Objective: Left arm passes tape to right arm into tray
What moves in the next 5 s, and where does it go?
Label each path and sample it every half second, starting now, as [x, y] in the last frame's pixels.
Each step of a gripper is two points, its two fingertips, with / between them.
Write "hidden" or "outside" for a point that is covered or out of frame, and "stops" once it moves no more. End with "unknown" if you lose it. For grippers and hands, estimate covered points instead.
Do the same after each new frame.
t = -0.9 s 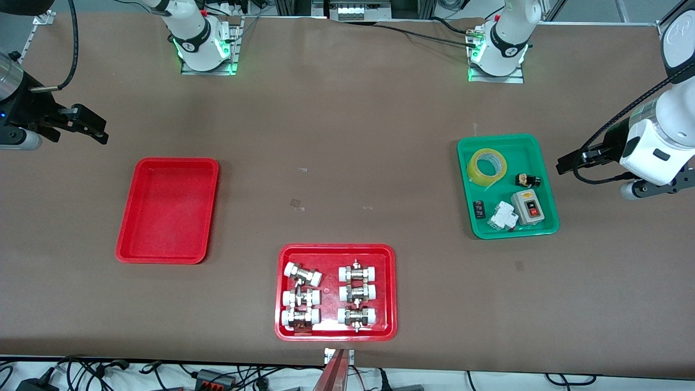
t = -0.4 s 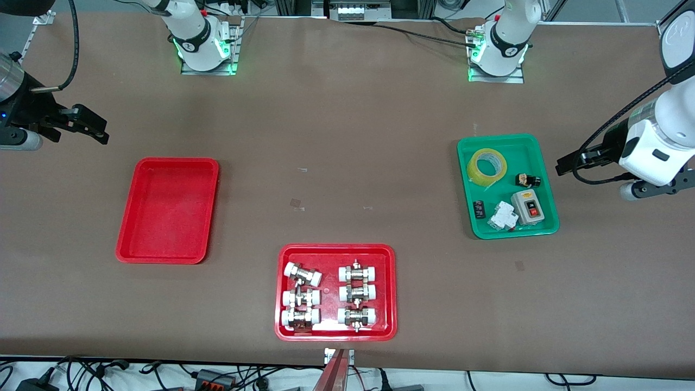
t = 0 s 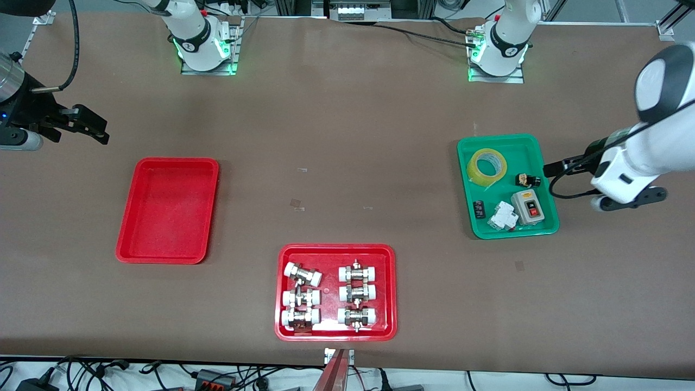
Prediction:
yellow tape roll: [488, 167] [488, 167] [488, 167] [488, 167] [490, 168] [484, 176] [449, 187] [407, 200] [376, 215] [344, 230] [322, 232]
robot's left gripper: [545, 172]/[581, 165] [506, 176]/[535, 170] [490, 170]/[518, 166] [489, 171]/[508, 167] [497, 169]/[503, 168] [521, 166]/[529, 164] [446, 183]/[453, 180] [416, 192]/[422, 188] [380, 194]/[385, 189] [348, 218]/[352, 212] [320, 227]/[322, 220]
robot's right gripper: [60, 138]/[104, 140] [61, 138]/[105, 140] [61, 138]/[105, 140] [61, 138]/[105, 140] [61, 138]/[105, 140] [62, 138]/[105, 140] [63, 138]/[107, 140] [63, 139]/[107, 141] [75, 135]/[117, 138] [127, 129]/[159, 125] [211, 168]/[233, 159]

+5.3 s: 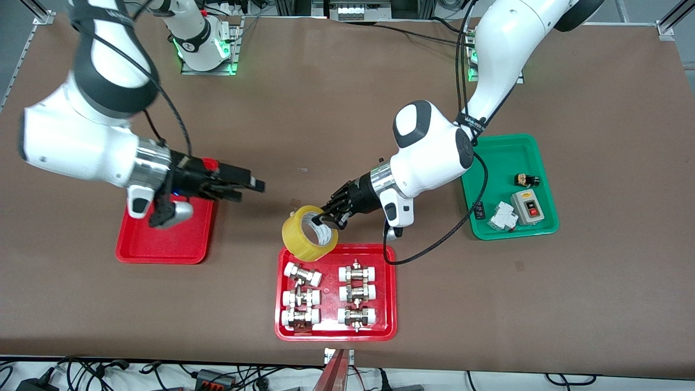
yellow tape roll: [309, 232] [307, 229] [308, 229] [308, 229] [302, 232] [226, 221] [178, 206] [172, 201] [165, 207] [153, 219] [149, 219]
robot's left gripper: [313, 222]/[315, 216] [310, 218]/[313, 212] [311, 218]/[313, 212] [311, 221]/[315, 211] [369, 226]/[381, 196] [479, 199]/[508, 177] [543, 192]/[580, 182] [536, 176]/[573, 167] [538, 179]/[575, 170] [560, 186]/[598, 174] [546, 182]/[585, 172]
robot's right gripper: [240, 196]/[262, 187] [273, 220]/[297, 211] [285, 226]/[303, 220] [287, 227]/[302, 221] [280, 229]/[294, 223] [203, 220]/[213, 215] [156, 204]/[163, 197] [159, 199]/[164, 191] [144, 212]/[159, 194] [118, 218]/[140, 197] [102, 203]/[133, 187]

